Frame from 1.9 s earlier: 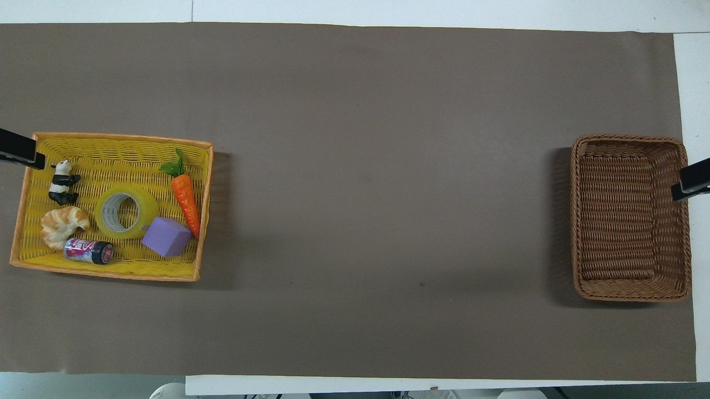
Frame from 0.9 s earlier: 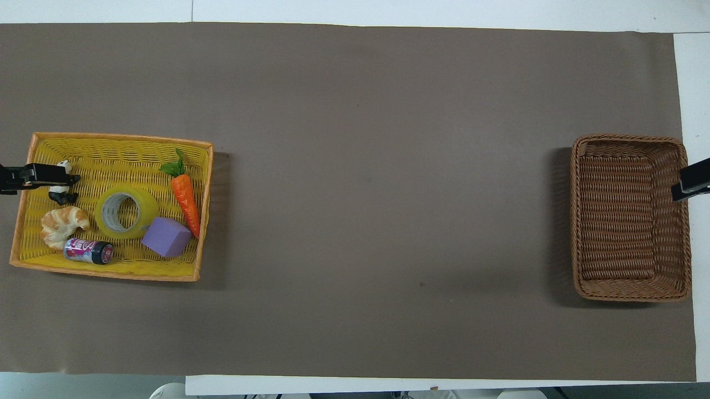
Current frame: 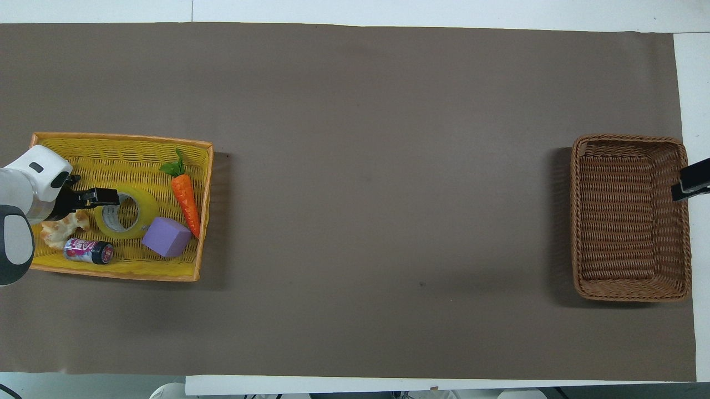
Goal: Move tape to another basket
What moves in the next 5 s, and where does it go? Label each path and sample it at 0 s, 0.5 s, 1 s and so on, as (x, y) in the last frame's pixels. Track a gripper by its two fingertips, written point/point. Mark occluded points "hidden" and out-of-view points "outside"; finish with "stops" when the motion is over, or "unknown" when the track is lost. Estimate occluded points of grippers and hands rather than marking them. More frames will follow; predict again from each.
yellow tape roll: (125, 212) (125, 212) (125, 212) (125, 212) (125, 212) (125, 212) (127, 216) (103, 196) (183, 164) (283, 163) (294, 160)
robot's left gripper: (113, 200)/(72, 207) (125, 212)/(84, 214) (126, 218)/(89, 217) (118, 218)/(101, 218) (117, 218)/(101, 218) (118, 218)/(100, 218) (120, 222)/(105, 221) (96, 201)/(86, 201) (162, 159)/(151, 158) (284, 166)/(273, 167) (276, 163)/(265, 164)

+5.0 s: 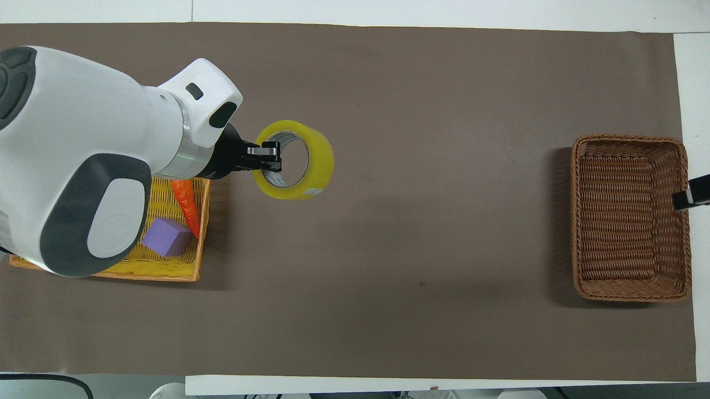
yellow tape roll: (293, 160) (276, 159) (276, 161) (272, 160) stops
robot's left gripper: (275, 163)/(264, 163) (260, 163)/(249, 165) (260, 165)/(249, 166) (255, 164)/(244, 165) (254, 164)/(243, 165) (253, 164)/(243, 165) (253, 164)/(243, 166) (253, 166)/(243, 167) (252, 166)/(242, 167) (252, 166)/(242, 167) (228, 150)/(186, 158)
robot's right gripper: outside/(674, 201) (551, 165)/(524, 159) (383, 149)/(352, 137) (340, 159)/(305, 141) (322, 165)/(285, 148) (320, 167)/(284, 150) (313, 167)/(278, 150) (306, 171)/(271, 155) (296, 167)/(275, 159) stops

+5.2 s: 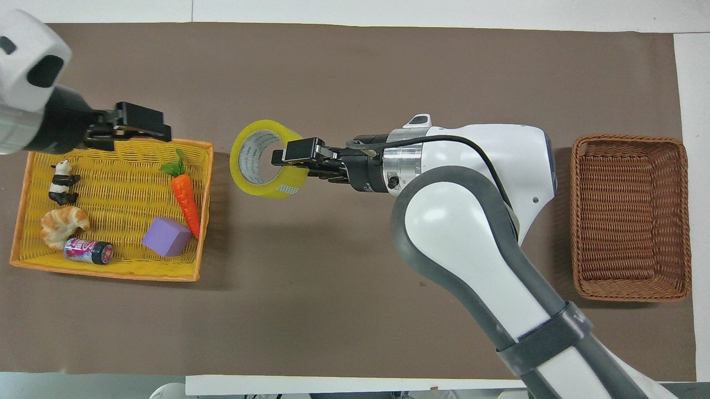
yellow tape roll: (270, 160) (295, 151) (501, 135) (631, 182) (628, 206) (622, 223) stops
robot's left gripper: (163, 134)/(111, 143) (12, 136)/outside outside outside (18, 154)/outside (37, 160)/outside stops
robot's right gripper: (297, 167)/(277, 158) (317, 160)/(298, 152) (538, 142)/(534, 134) (645, 187)/(645, 183) (644, 211)/(643, 209) (633, 227)/(631, 225) (641, 229)/(636, 229) (681, 202)/(661, 210) outside/(673, 188) outside/(689, 176) outside/(657, 179)

